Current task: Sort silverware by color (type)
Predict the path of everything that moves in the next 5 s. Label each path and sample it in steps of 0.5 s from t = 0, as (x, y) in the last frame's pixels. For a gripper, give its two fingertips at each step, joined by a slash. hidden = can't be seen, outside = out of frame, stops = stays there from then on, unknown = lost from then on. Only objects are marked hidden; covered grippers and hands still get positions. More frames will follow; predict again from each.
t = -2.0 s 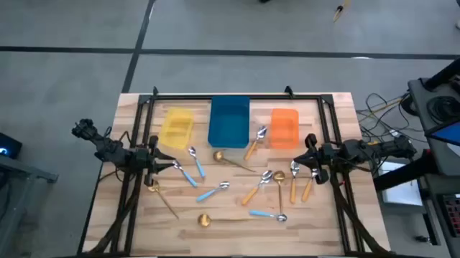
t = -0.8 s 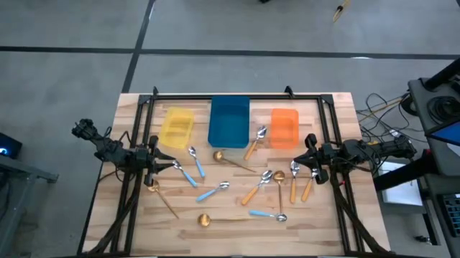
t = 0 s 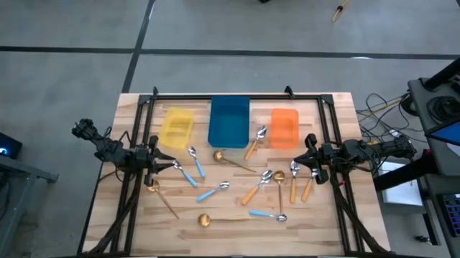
robot's left gripper: (176, 160)/(175, 164) (176, 160)/(175, 164) (175, 160)/(175, 164) (164, 148)/(163, 152) (165, 149)/(165, 154) (168, 149)/(167, 153) (187, 159)/(186, 164) (200, 153)/(201, 158) (199, 173)/(198, 177) (192, 167)/(192, 172) (194, 169)/(193, 174)
robot's right gripper: (291, 163)/(291, 162) (291, 163)/(291, 162) (291, 162)/(291, 162) (289, 148)/(289, 148) (283, 147)/(283, 147) (274, 151)/(274, 150) (259, 167)/(259, 167) (265, 181)/(265, 181) (276, 180)/(276, 179) (268, 180)/(269, 180) (260, 180)/(260, 180)

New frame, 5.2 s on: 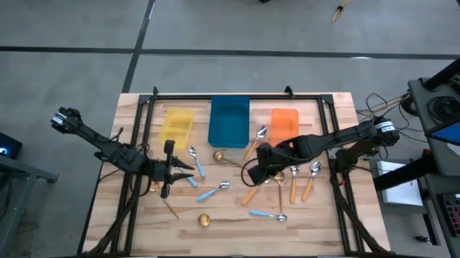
robot's right gripper: (256, 174)/(256, 174) (245, 171)/(245, 171) (234, 181)/(234, 181) (249, 197)/(249, 197) (264, 210)/(264, 210) (257, 214)/(259, 206) (257, 217)/(261, 207) (256, 216)/(258, 206) (256, 216)/(259, 206) (257, 212)/(259, 208) (257, 213)/(257, 212)

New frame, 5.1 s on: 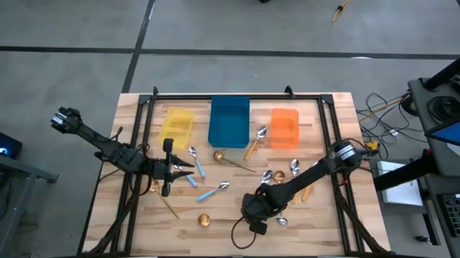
blue-handled spoon: (270, 216) (269, 186) (268, 156) (269, 131) (278, 122) (284, 117) (283, 120) (276, 116) (249, 113) (231, 110) (231, 109)
robot's left gripper: (194, 167)/(194, 172) (194, 166)/(194, 171) (194, 165)/(194, 169) (196, 159)/(196, 164) (195, 153)/(196, 158) stops
robot's right gripper: (256, 213)/(257, 211) (246, 191)/(246, 189) (236, 178)/(236, 176) (270, 115)/(271, 114) (282, 105)/(283, 105) (280, 112)/(282, 112) (281, 112)/(283, 112) (276, 109)/(277, 109) (240, 105)/(242, 105) (227, 102)/(229, 101) (229, 100)/(231, 100)

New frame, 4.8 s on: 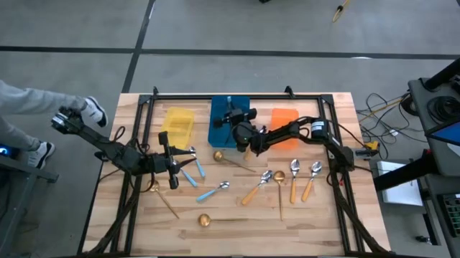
blue-handled spoon: (231, 108) (231, 110) (231, 111) (231, 112) (231, 114) (230, 115) (230, 116) (230, 117) (229, 121) (227, 127) (226, 128)
robot's right gripper: (228, 100)/(230, 100) (229, 102)/(231, 101) (228, 103)/(230, 103) (228, 105)/(230, 105) (228, 106)/(230, 106) (228, 107)/(230, 107) (227, 110)/(229, 110) (226, 112)/(228, 111) (225, 115)/(227, 115) (223, 119)/(228, 118) (221, 119)/(229, 116)

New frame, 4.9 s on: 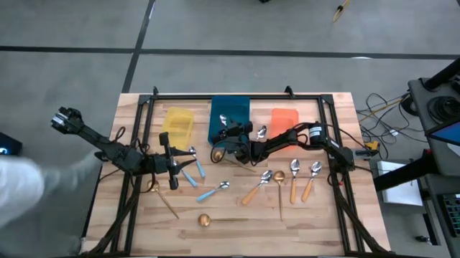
robot's right gripper: (221, 119)/(229, 116) (224, 123)/(230, 119) (248, 161)/(249, 160) (273, 181)/(274, 181) (293, 179)/(294, 179) (298, 182)/(299, 181) (293, 182)/(299, 180) (292, 180)/(300, 178) (290, 179)/(298, 178) (291, 179)/(295, 178) (292, 178)/(293, 178)

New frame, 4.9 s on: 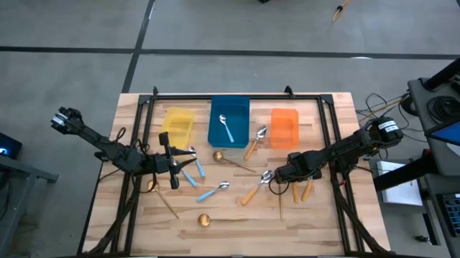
wooden-handled spoon: (295, 181) (296, 180) (293, 178) (287, 173) (287, 153) (287, 133) (286, 130) (285, 130) stops
robot's right gripper: (292, 178)/(293, 178) (293, 177)/(294, 176) (289, 174)/(290, 174) (281, 168)/(282, 167) (274, 148)/(275, 148) (285, 132)/(286, 132) (284, 129)/(285, 129) stops

